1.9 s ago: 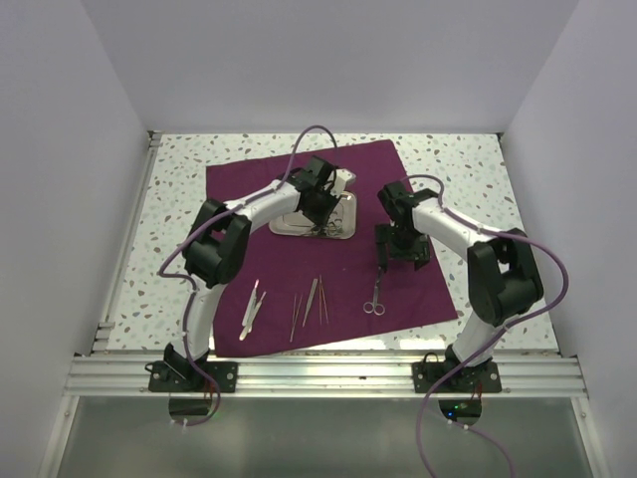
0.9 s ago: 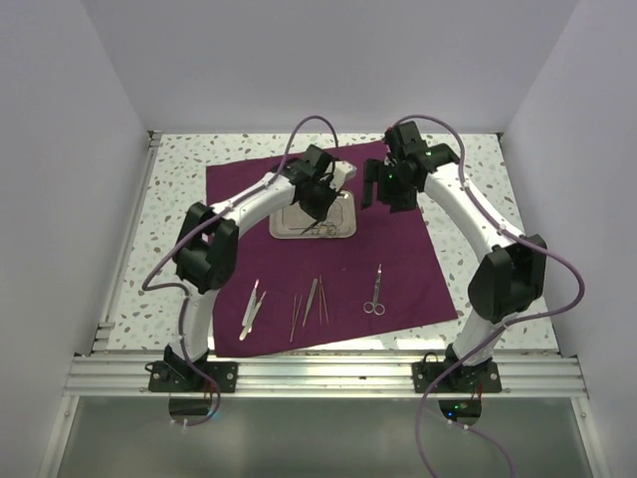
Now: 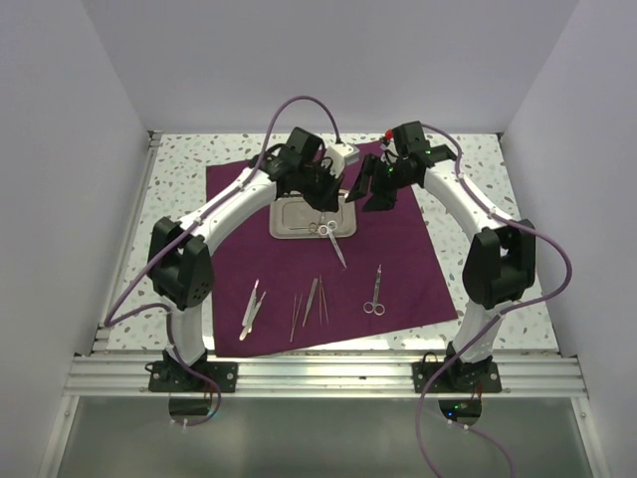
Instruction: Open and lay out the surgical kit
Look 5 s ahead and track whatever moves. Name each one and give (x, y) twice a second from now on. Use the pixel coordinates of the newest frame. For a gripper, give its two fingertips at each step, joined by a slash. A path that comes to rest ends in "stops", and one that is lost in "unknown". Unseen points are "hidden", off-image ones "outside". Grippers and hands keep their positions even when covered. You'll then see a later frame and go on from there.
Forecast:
steel scissors: (332, 242) (333, 257) (333, 259) (333, 259) (333, 259) (333, 259) (333, 261) (333, 263) (342, 270) (355, 276) (363, 276)
robot's left gripper: (338, 210)/(338, 210) (327, 208)/(334, 214) (321, 240)/(331, 246) (323, 253)/(336, 256) (327, 264)/(339, 264) (331, 265)/(343, 263) (332, 266)/(335, 266) (333, 266)/(335, 266) (338, 278)/(340, 278) (359, 271)/(361, 272) (360, 283)/(361, 282)
robot's right gripper: (347, 201)/(362, 209) (345, 204)/(359, 212) (365, 232)/(383, 240) (375, 258)/(395, 267) (382, 271)/(402, 278) (381, 276)/(401, 282) (383, 285)/(403, 290) (384, 285)/(404, 290) (386, 274)/(407, 277) (383, 262)/(405, 256) (386, 274)/(406, 245)

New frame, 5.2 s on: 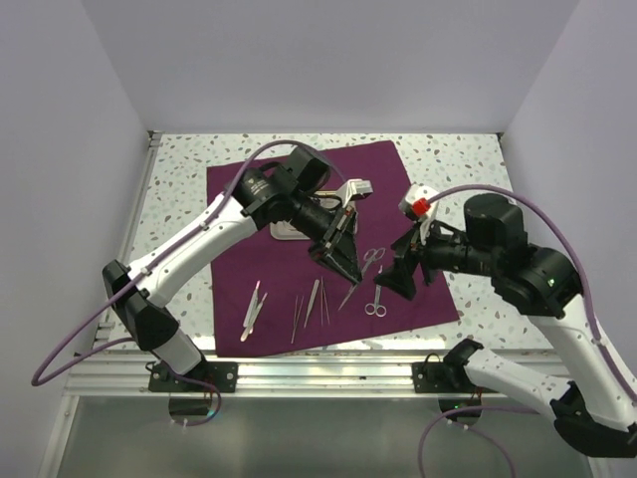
steel scissors: (364, 275) (353, 283) (352, 285) (352, 283) (350, 283) (348, 283) hidden (369, 272) (404, 272) (389, 280) (382, 285)
robot's left gripper: (360, 280)/(361, 280) (352, 288)/(353, 288) (348, 291)/(350, 291) (349, 288)/(350, 287) (349, 289)/(350, 288) (348, 285)/(349, 284) (348, 276)/(350, 275) (327, 216)/(338, 212) (273, 221)/(302, 210) (230, 222)/(261, 209) (228, 203)/(259, 194)
robot's right gripper: (374, 277)/(391, 246) (354, 277)/(366, 241) (359, 285)/(369, 245) (349, 291)/(358, 251) (345, 294)/(352, 255) (335, 291)/(337, 275) (345, 285)/(345, 285) (366, 280)/(366, 280) (397, 279)/(397, 279) (387, 284)/(387, 284) (378, 283)/(401, 283)

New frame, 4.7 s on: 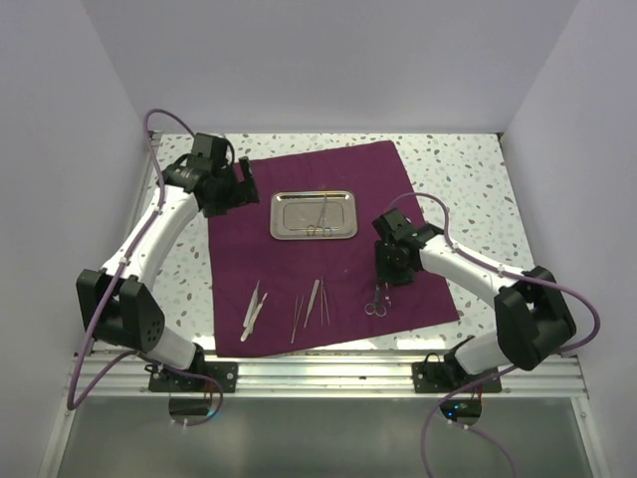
steel ring-handled forceps: (320, 219) (320, 219) (320, 219) (320, 219) (322, 218) (320, 213) (337, 221) (364, 260) (379, 296) stops
robot's left gripper: (227, 211)/(258, 201) (257, 189)/(287, 186) (302, 200)/(329, 204) (314, 198)/(339, 201) (325, 198)/(327, 199) (327, 197)/(327, 197) (328, 176)/(328, 176) (388, 256)/(388, 256) (374, 261)/(398, 259) (317, 227)/(345, 231) (213, 212)/(256, 215)
robot's right gripper: (379, 284)/(393, 284) (384, 274)/(408, 274) (406, 274)/(432, 277) (411, 280)/(438, 283) (408, 278)/(435, 279) (405, 275)/(431, 275) (405, 271)/(431, 272) (426, 257)/(457, 260) (435, 269)/(473, 272) (431, 233)/(471, 237) (425, 192)/(469, 194)

